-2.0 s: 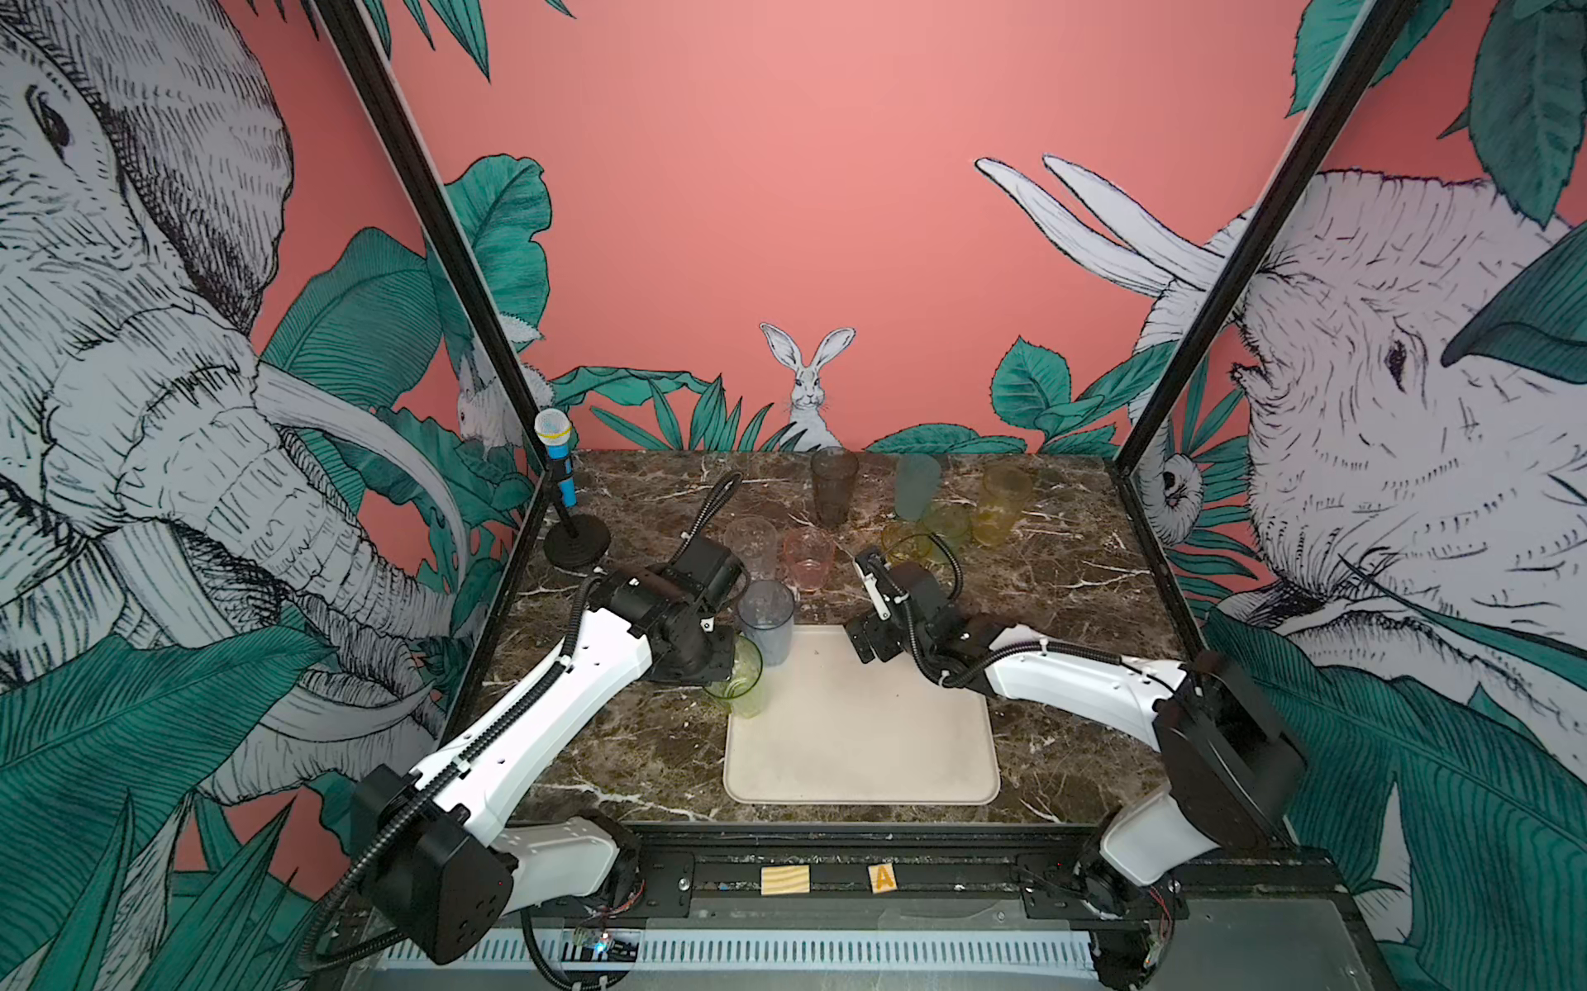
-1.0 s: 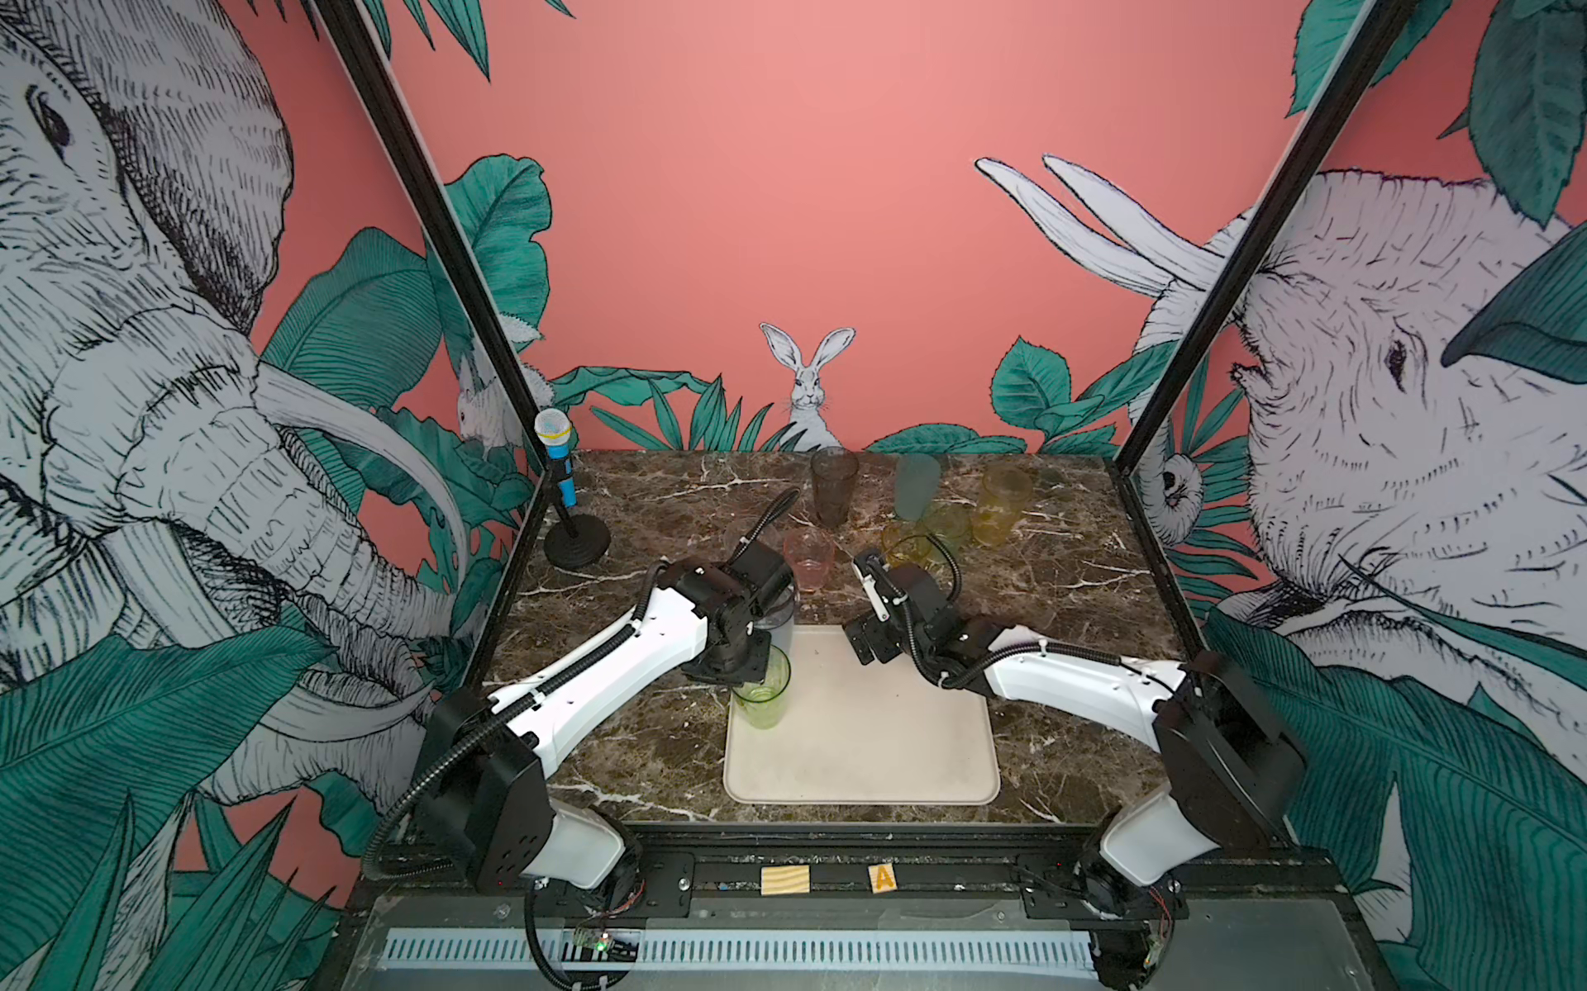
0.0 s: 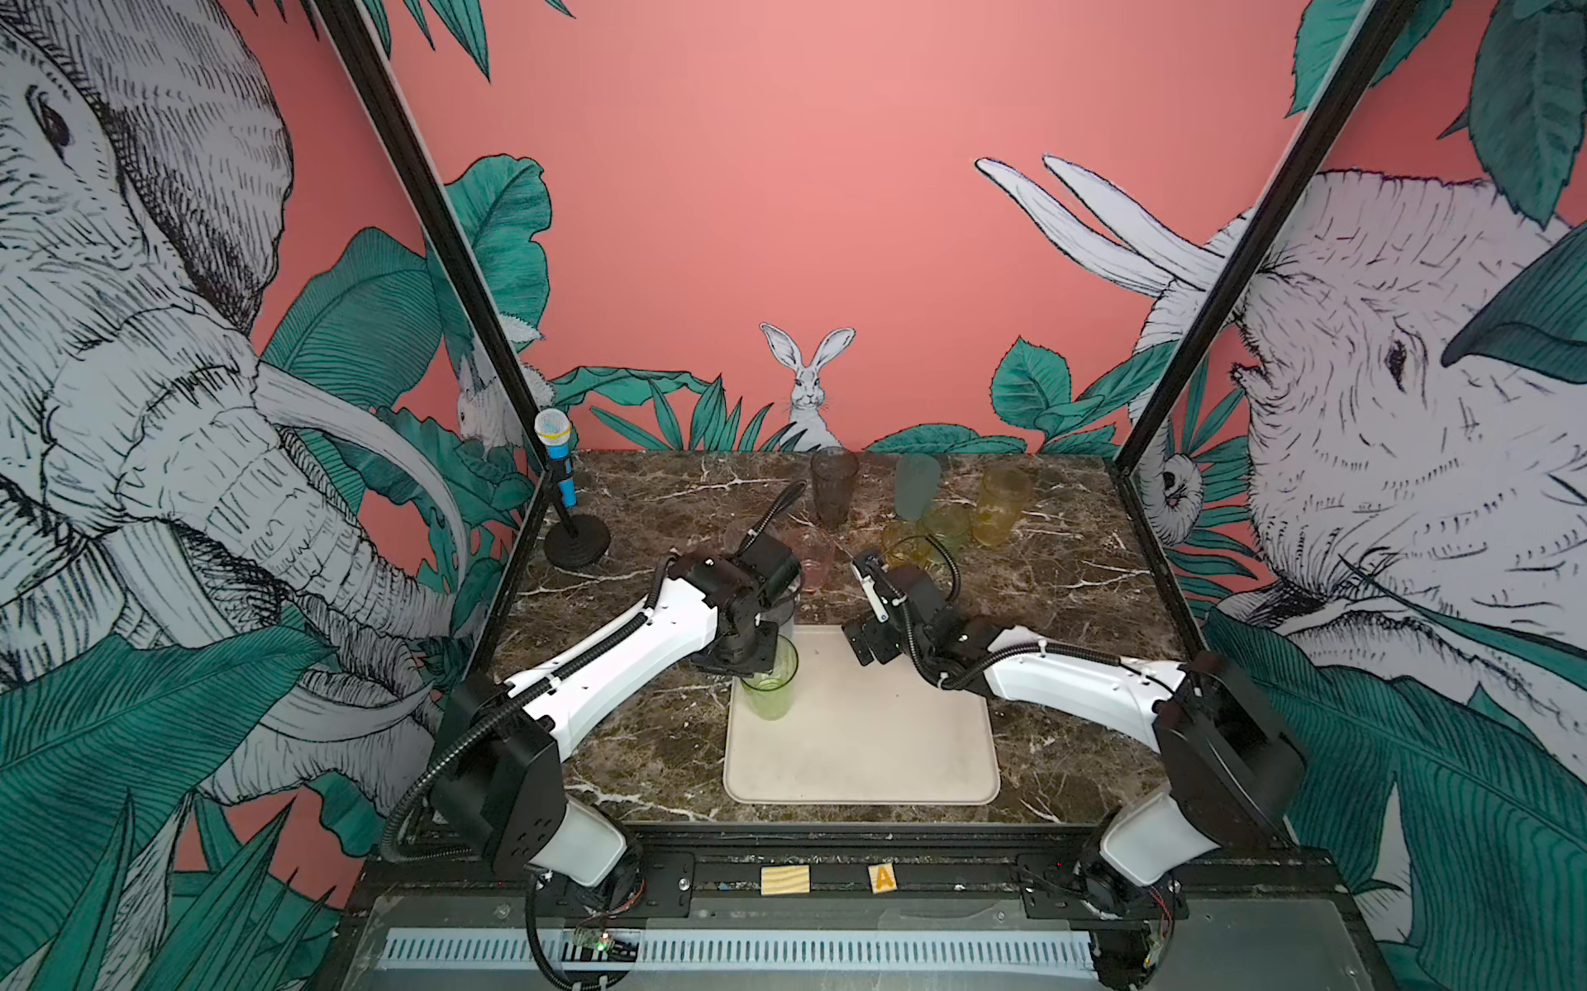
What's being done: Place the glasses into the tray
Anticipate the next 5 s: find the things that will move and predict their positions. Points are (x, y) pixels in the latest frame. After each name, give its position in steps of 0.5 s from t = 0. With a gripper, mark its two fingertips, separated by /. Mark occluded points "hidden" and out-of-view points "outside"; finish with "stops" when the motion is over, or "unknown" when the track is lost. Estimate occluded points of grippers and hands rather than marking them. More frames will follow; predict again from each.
robot's left gripper: (738, 667)/(745, 667) (736, 658)/(755, 661) (722, 645)/(750, 649) (699, 612)/(729, 614) (690, 574)/(728, 573) (687, 551)/(728, 545) (700, 546)/(745, 538) (701, 547)/(745, 539) (707, 545)/(749, 537) (715, 548)/(747, 541) (723, 548)/(741, 544)

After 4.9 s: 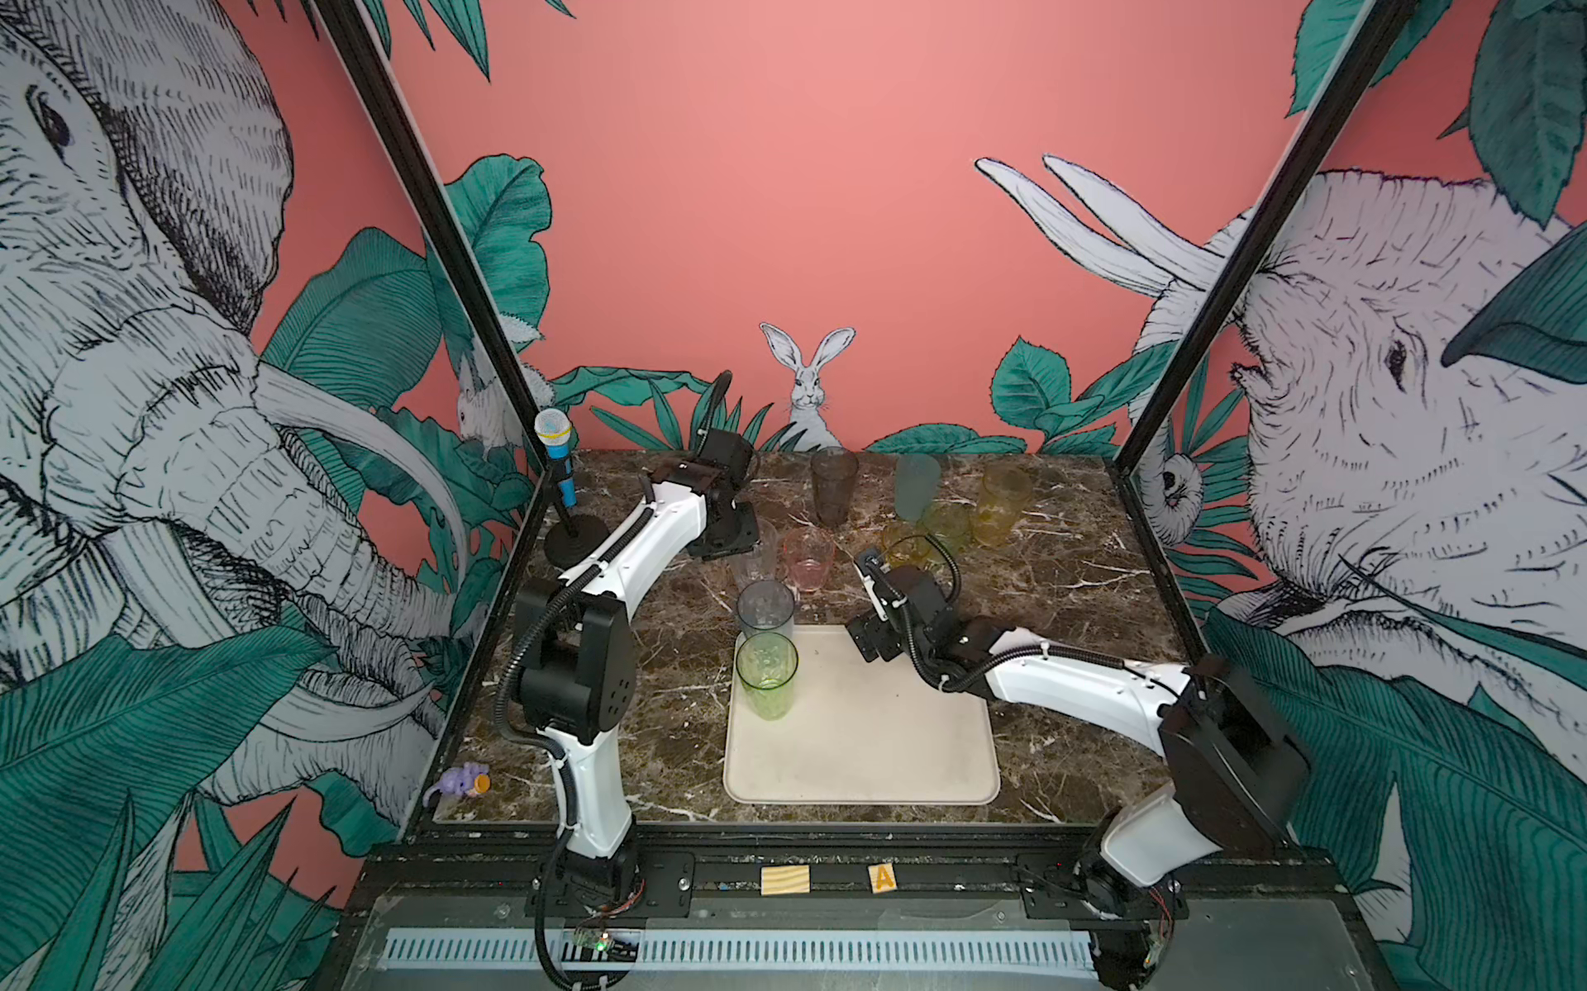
clear glass: (756, 552) (756, 552) (756, 552) (753, 552) (744, 552) (714, 557) (684, 585) (669, 632) (678, 688) (698, 727) (727, 731)
robot's left gripper: (722, 548)/(741, 543) (726, 548)/(739, 545) (725, 547)/(735, 545) (725, 548)/(729, 547) (714, 545)/(717, 544) (681, 544)/(686, 544) (641, 574)/(645, 573) (629, 624)/(634, 624) (638, 682)/(643, 682) (657, 717)/(662, 718) (695, 723)/(699, 724)

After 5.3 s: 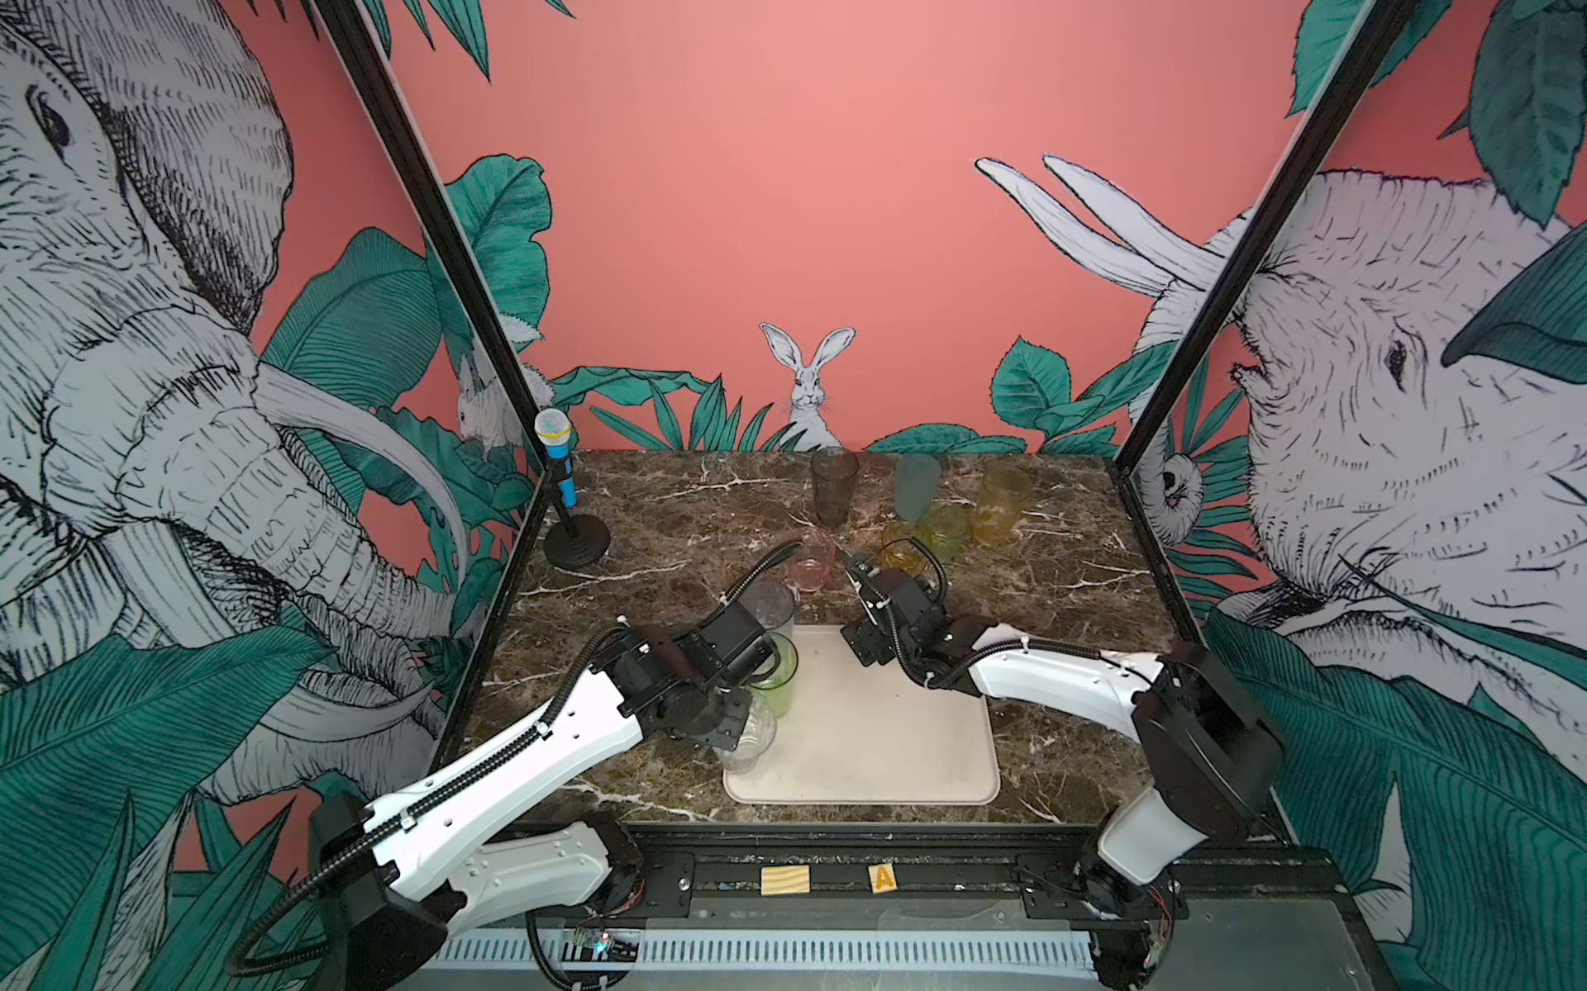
robot's left gripper: (713, 719)/(718, 720) (728, 722)/(732, 723) (732, 720)/(736, 721) (736, 717)/(740, 718) (729, 715)/(743, 720) (717, 682)/(750, 693) (675, 642)/(735, 656) (607, 629)/(684, 629) (584, 647)/(658, 639) (585, 661)/(656, 649) (576, 661)/(648, 646)
robot's right gripper: (854, 626)/(903, 591) (855, 628)/(904, 593) (853, 625)/(902, 590) (852, 626)/(901, 590) (853, 627)/(901, 591) (852, 624)/(902, 589) (854, 619)/(906, 585) (846, 615)/(900, 584) (830, 550)/(890, 524) (853, 497)/(915, 480) (854, 454)/(914, 447)

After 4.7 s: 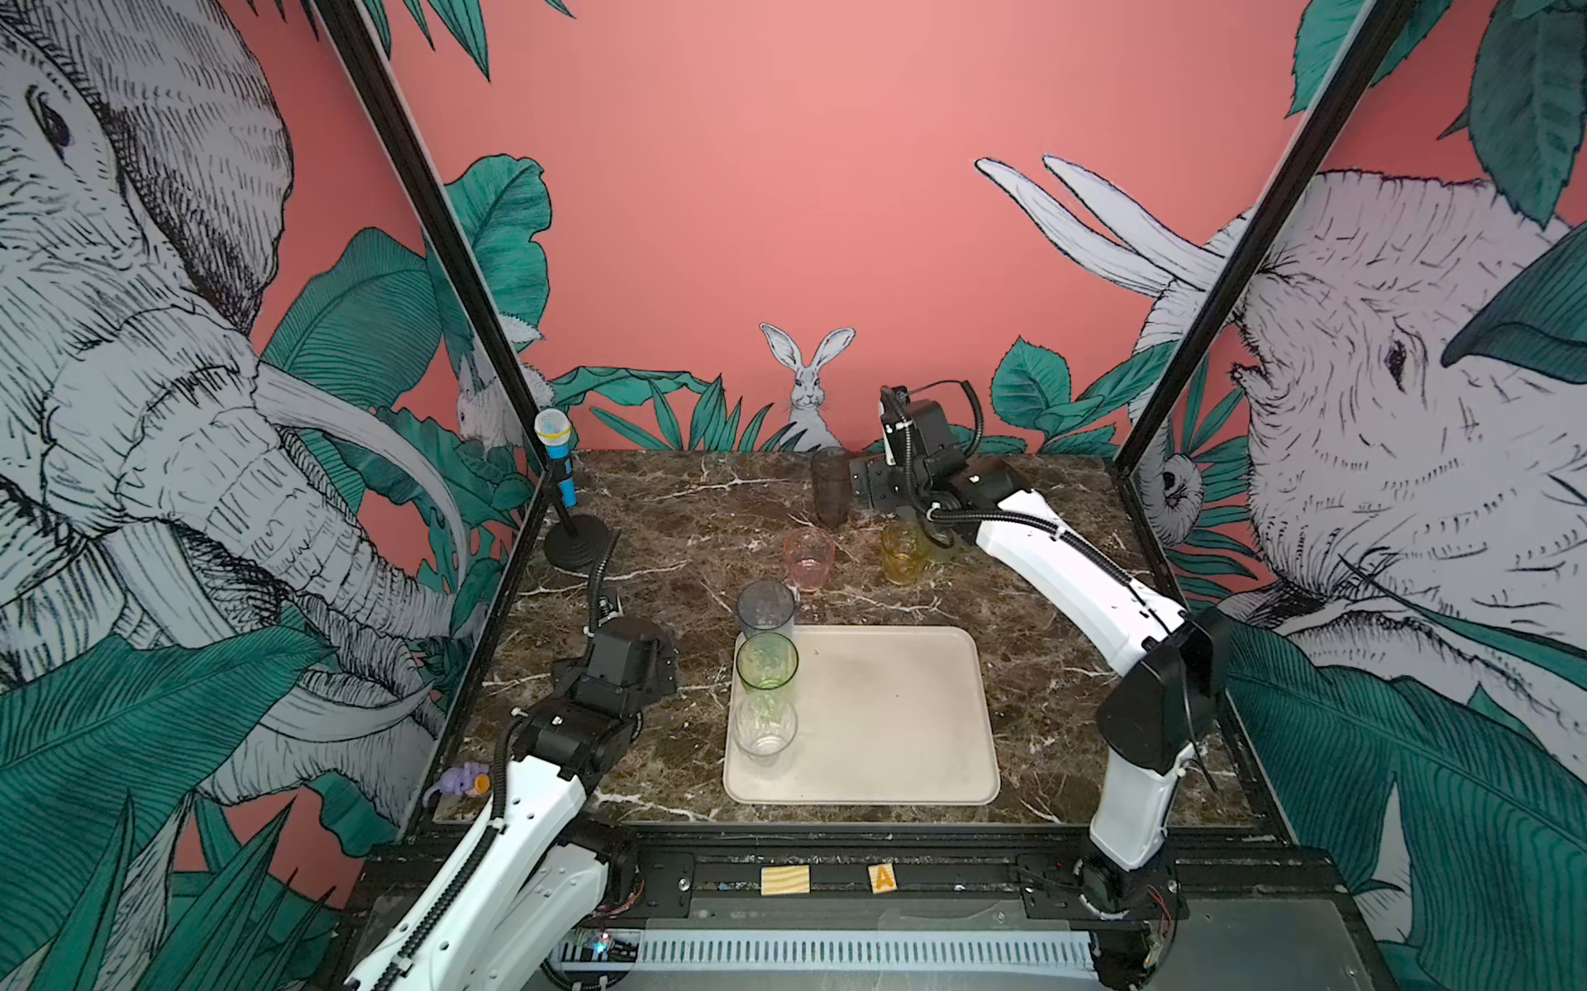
robot's right gripper: (857, 475)/(919, 463) (849, 446)/(908, 440) (836, 451)/(892, 450) (835, 455)/(887, 458) (834, 464)/(878, 468) (836, 466)/(871, 470) stops

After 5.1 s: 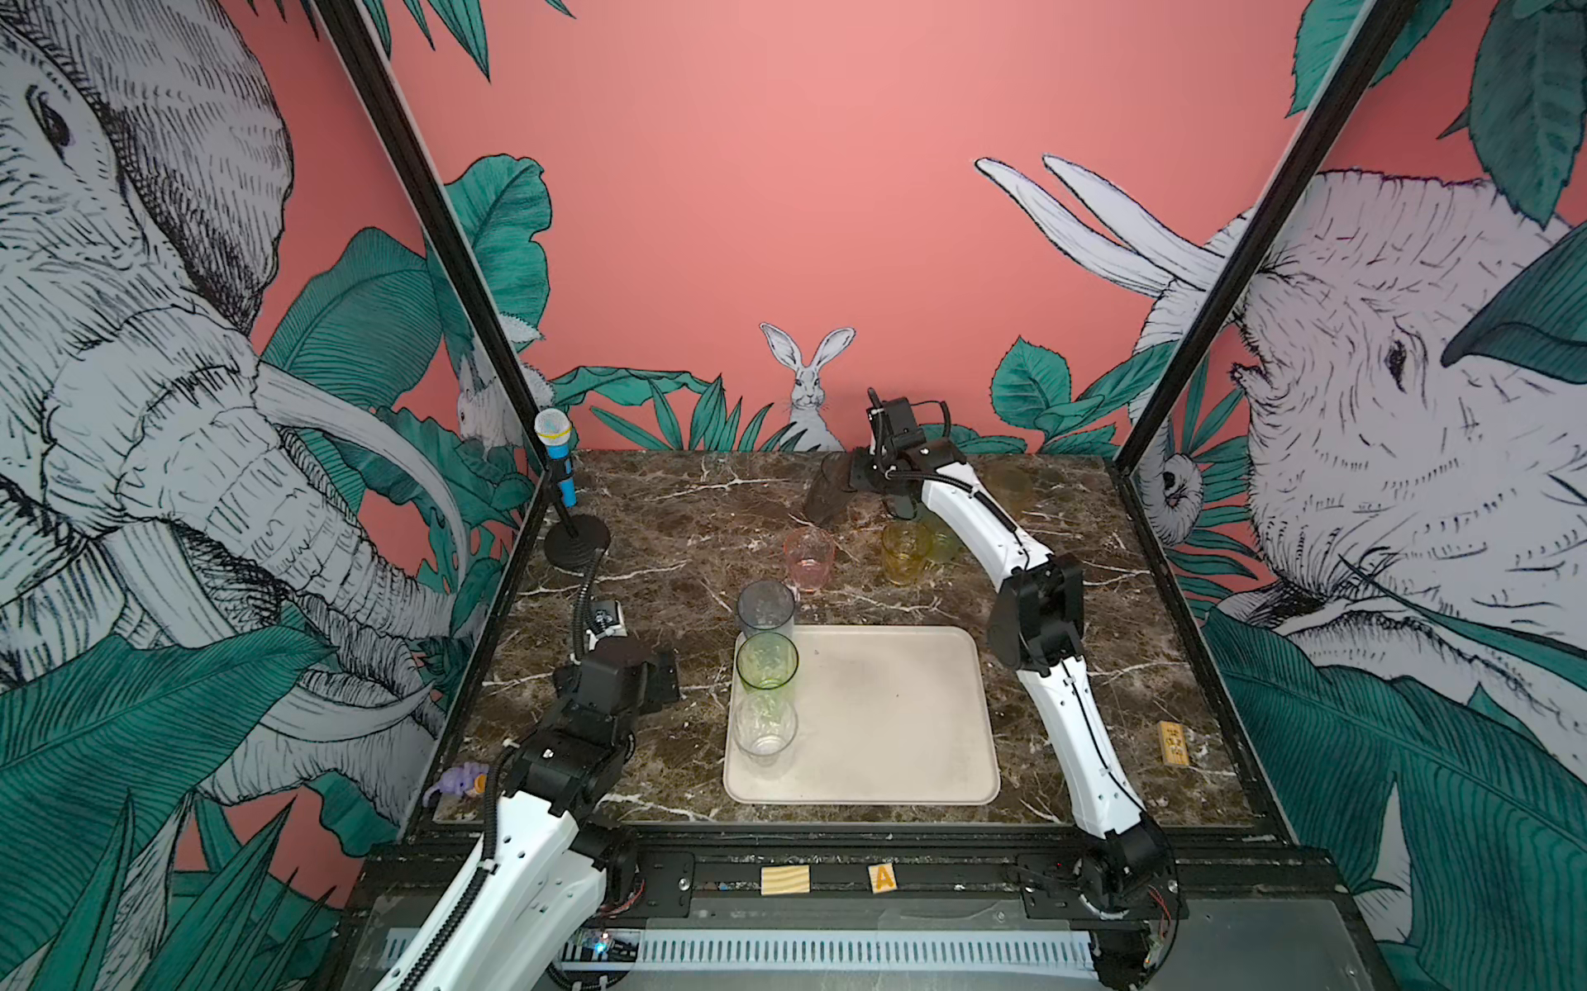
smoky brown glass: (833, 488) (837, 488) (850, 463) (882, 463) (913, 495) (907, 555) (894, 590) (880, 619) (875, 639) stops
robot's right gripper: (858, 474)/(861, 475) (862, 475)/(865, 475) (876, 447)/(879, 448) (911, 440)/(914, 440) (941, 477)/(945, 477) (932, 531)/(936, 530) (919, 590)/(923, 589) (907, 600)/(910, 598) (896, 617)/(899, 615) stops

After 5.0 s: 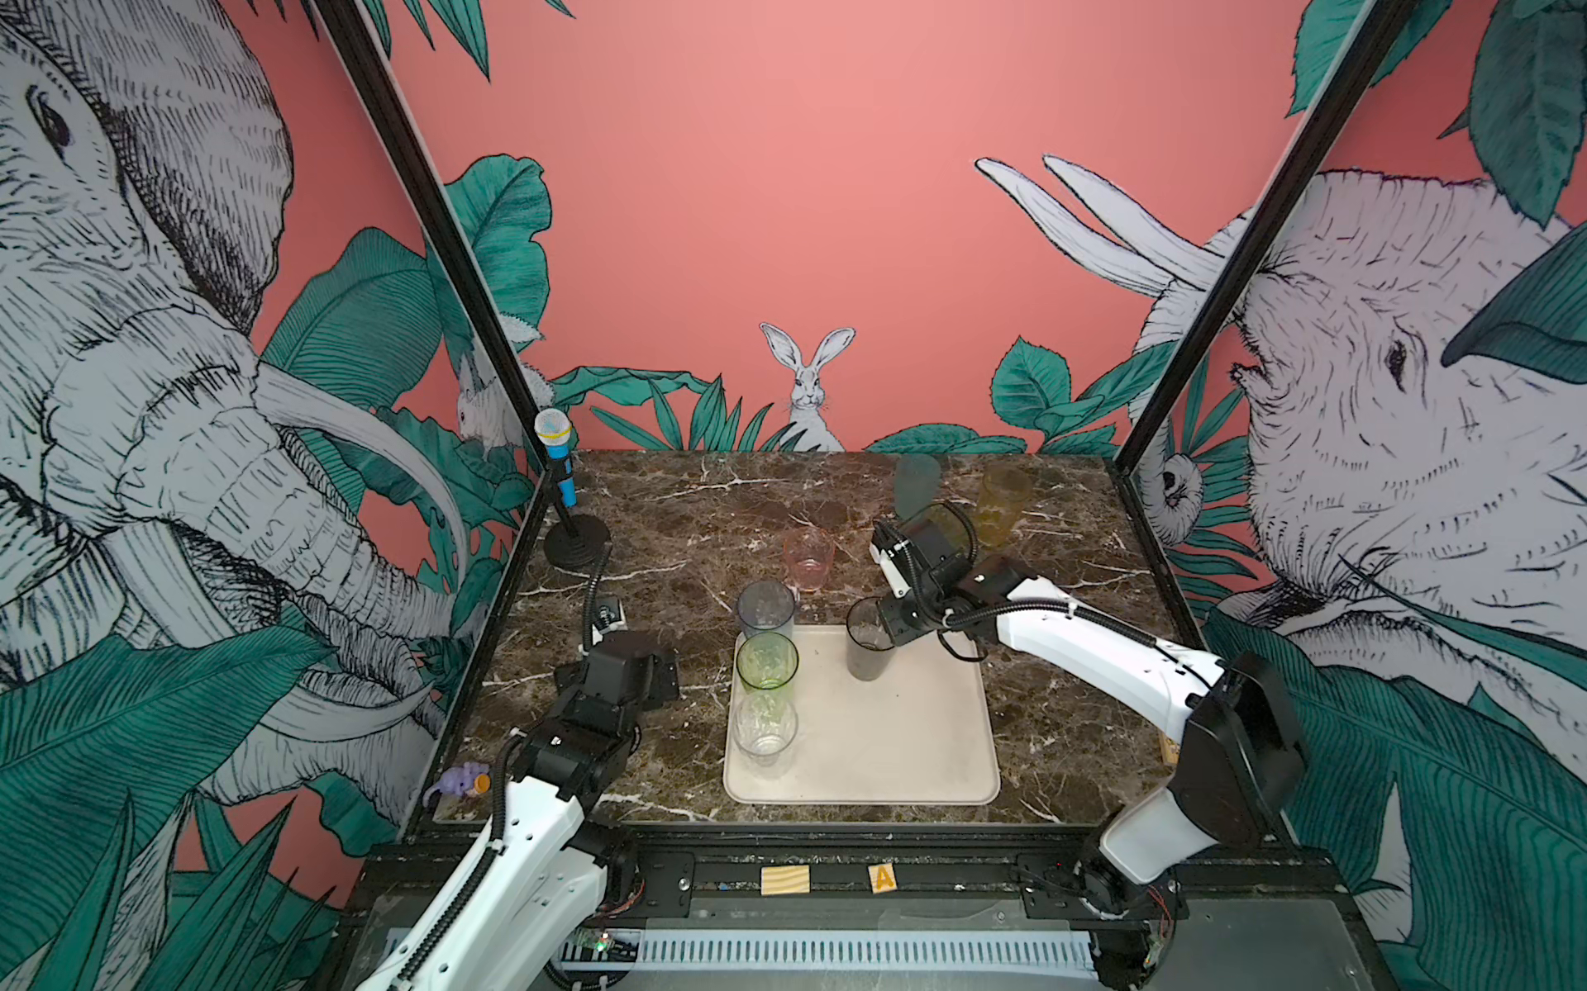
robot's right gripper: (891, 614)/(894, 613) (883, 606)/(886, 605) (877, 606)/(889, 601) (869, 608)/(897, 597) (866, 594)/(901, 580) (882, 555)/(927, 537) (904, 487)/(957, 471) (912, 453)/(965, 442) (907, 448)/(956, 445) (917, 464)/(963, 468) (922, 452)/(961, 457)

